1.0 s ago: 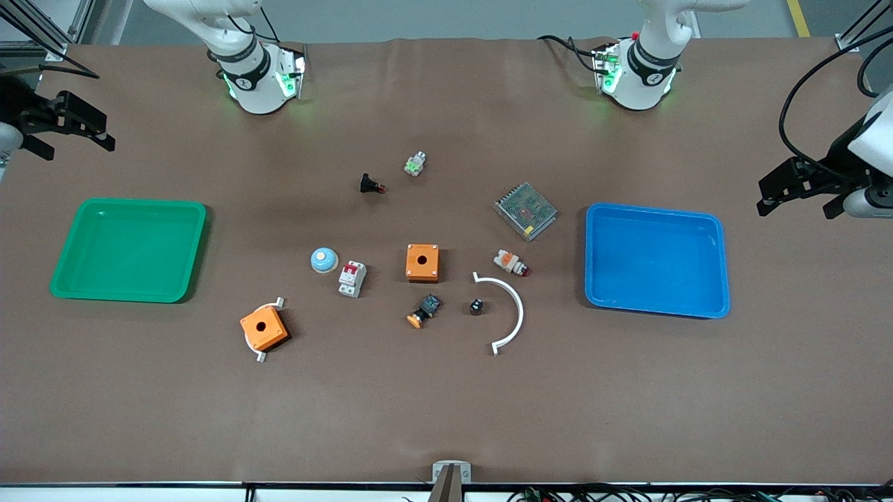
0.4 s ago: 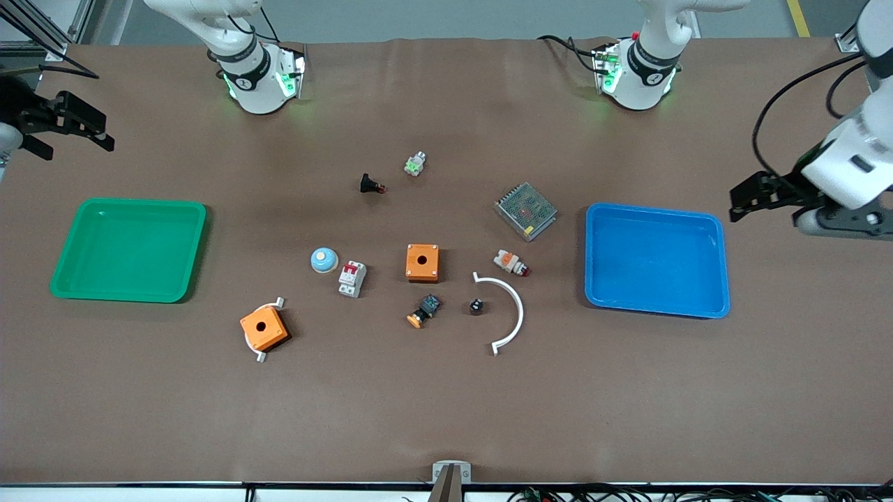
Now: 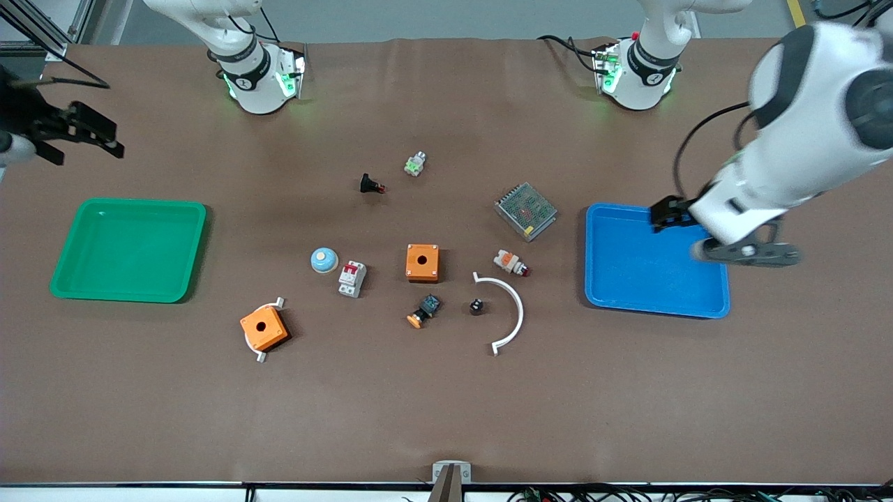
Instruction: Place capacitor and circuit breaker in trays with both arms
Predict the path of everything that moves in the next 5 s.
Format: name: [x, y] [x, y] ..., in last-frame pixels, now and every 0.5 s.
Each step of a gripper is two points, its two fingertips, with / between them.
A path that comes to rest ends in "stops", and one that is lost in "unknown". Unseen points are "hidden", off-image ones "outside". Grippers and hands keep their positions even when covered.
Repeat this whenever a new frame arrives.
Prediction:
white and red circuit breaker: [352, 279] [352, 279] [352, 279] [352, 279] [352, 279] [323, 276] [285, 271] [247, 267] [209, 251] [159, 251] [137, 251]
robot's left gripper: [653, 229]/[705, 233] [529, 281]/[572, 278] [469, 307]/[508, 305] [455, 312]/[492, 310] [454, 309]/[487, 308] [462, 311]/[482, 310] [469, 311]/[482, 310] [519, 313]/[534, 310] [580, 293]/[595, 292] [634, 285]/[648, 285] [627, 280]/[640, 280]
robot's right gripper: [68, 161]/[122, 155] [188, 219]/[237, 216] [285, 248]/[326, 251] [318, 260]/[352, 265] [334, 272]/[364, 277] [345, 278]/[360, 281] [324, 278]/[340, 280] [236, 267]/[254, 266] [200, 252]/[219, 248] [147, 253]/[163, 246] [124, 252]/[139, 243]

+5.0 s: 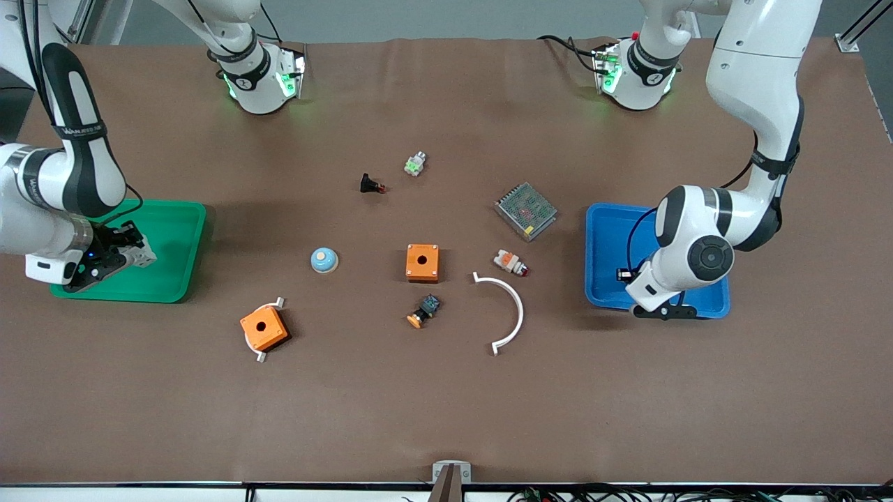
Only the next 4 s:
robot's left gripper: [627, 280]/[640, 280] [619, 281]/[647, 281] [633, 298]/[674, 299] [692, 295]/[739, 291] [734, 278]/[787, 273] [753, 243]/[812, 244] [756, 240]/[817, 246] [758, 234]/[820, 239] [759, 235]/[819, 237]
robot's right gripper: [124, 252]/[139, 243] [121, 252]/[135, 244] [118, 257]/[144, 241] [111, 260]/[147, 239] [134, 249]/[181, 232] [83, 211]/[141, 200] [79, 178]/[134, 173] [57, 171]/[112, 170] [57, 170]/[113, 169]

